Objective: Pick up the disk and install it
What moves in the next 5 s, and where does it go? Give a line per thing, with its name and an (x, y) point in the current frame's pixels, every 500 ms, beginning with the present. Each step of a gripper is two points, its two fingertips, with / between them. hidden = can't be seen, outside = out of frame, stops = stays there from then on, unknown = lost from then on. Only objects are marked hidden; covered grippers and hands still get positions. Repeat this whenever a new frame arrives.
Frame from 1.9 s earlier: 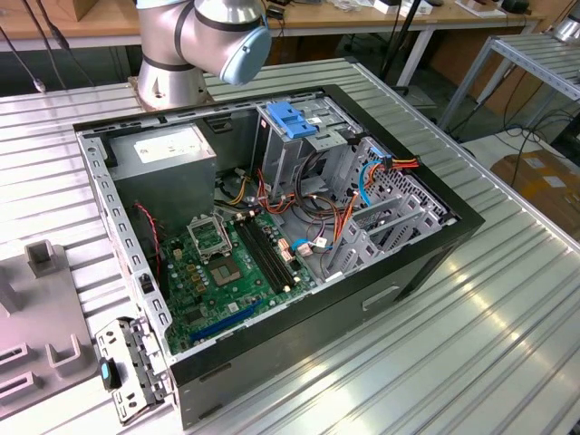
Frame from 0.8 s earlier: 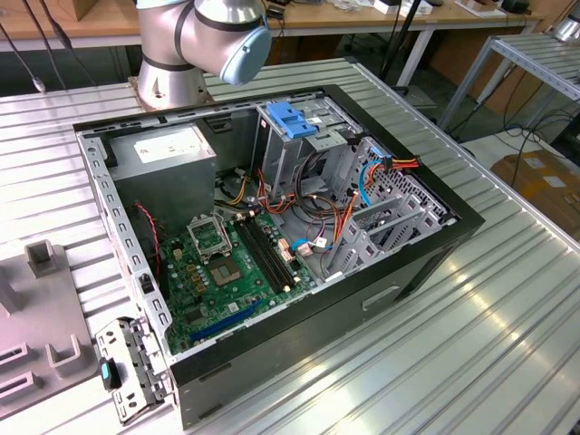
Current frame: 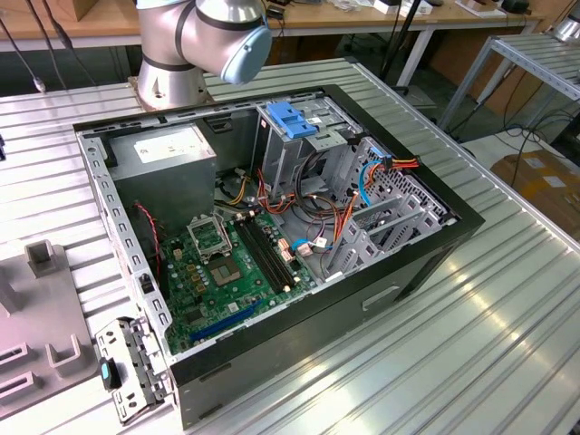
hard disk in blue caddy: (0, 94) (0, 100) (0, 106) (0, 111) (0, 111) (2, 106) (7, 102) (19, 101) (30, 100) (40, 99) (48, 98)

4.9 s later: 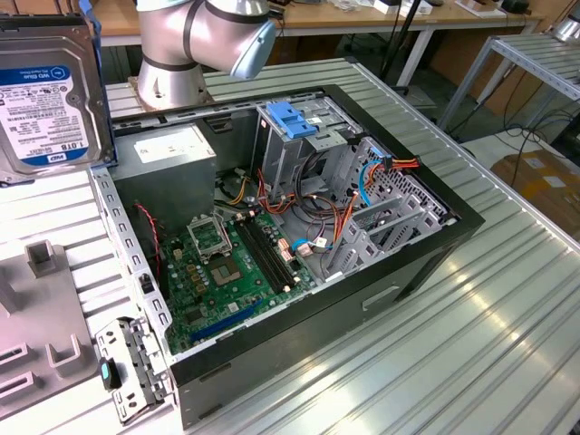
hard disk in blue caddy: (46, 98) (54, 97) (65, 95) (77, 92) (87, 91) (98, 89) (111, 88) (124, 87) (138, 85) (153, 83) (168, 82)
gripper: outside outside (5, 67)/(10, 86) (19, 65)/(24, 85) (35, 64)/(41, 83) (48, 62)/(55, 81) (64, 61)/(71, 79) (83, 59)/(91, 76) (98, 57)/(106, 75) (114, 56)/(123, 72) (129, 54)/(138, 71)

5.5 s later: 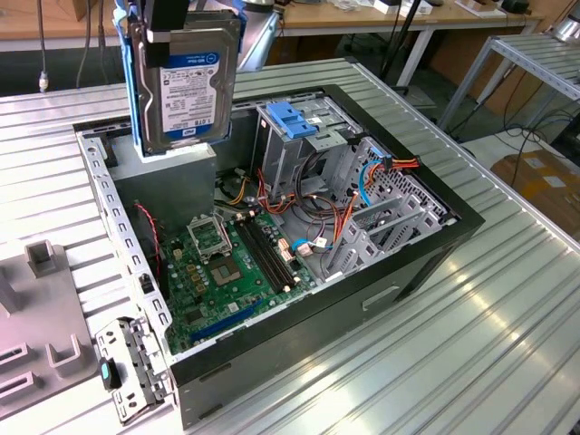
hard disk in blue caddy: (183, 81) (194, 79) (207, 78) (218, 77) stops
gripper: (146, 52)/(156, 68) (162, 51)/(173, 67) (178, 49)/(189, 65) (187, 49)/(198, 64) (189, 49)/(200, 64) stops

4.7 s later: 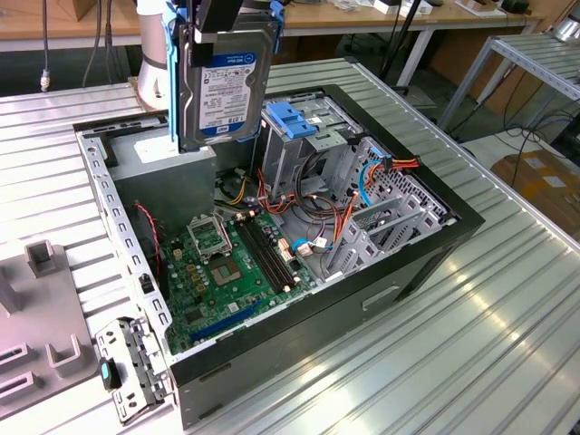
hard disk in blue caddy: (221, 79) (222, 79) (222, 80) (223, 81) (223, 81) (224, 82) (224, 83) (225, 85) (227, 87) (229, 89) (231, 92)
gripper: (191, 52)/(202, 67) (191, 52)/(203, 67) (192, 53)/(203, 68) (192, 53)/(204, 68) (193, 54)/(204, 69) (193, 54)/(205, 70) (194, 55)/(205, 71) (195, 56)/(206, 71) (197, 59)/(209, 74) (199, 61)/(211, 77) (201, 64)/(213, 80)

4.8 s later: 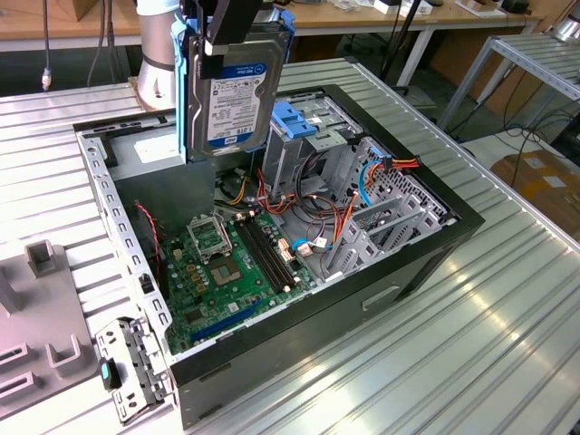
hard disk in blue caddy: (230, 91) (232, 93) (234, 95) (235, 97) (236, 98) (237, 99) (239, 101) (240, 102) stops
gripper: (200, 63)/(212, 79) (202, 65)/(214, 81) (204, 66)/(216, 83) (205, 68)/(217, 84) (206, 69)/(218, 85) (207, 70)/(219, 87) (209, 72)/(221, 88) stops

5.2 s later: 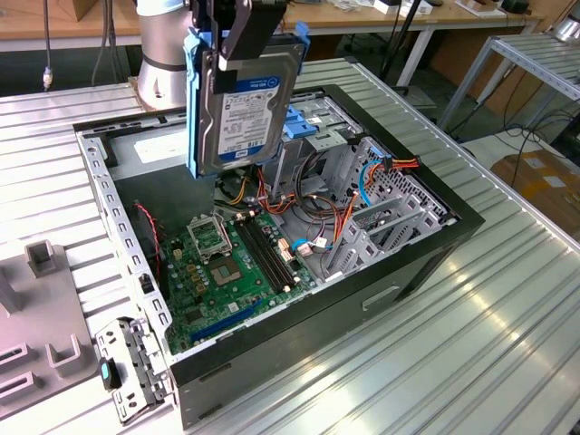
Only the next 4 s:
hard disk in blue caddy: (243, 105) (246, 109) (249, 113) (252, 116) (255, 118) (258, 117) (262, 117) (266, 117) (269, 116)
gripper: (212, 75)/(224, 92) (215, 79)/(228, 97) (219, 84)/(232, 102) (221, 87)/(235, 105) (223, 88)/(237, 106) (228, 87)/(241, 105) (234, 86)/(247, 104) (240, 85)/(253, 103) (241, 85)/(254, 103)

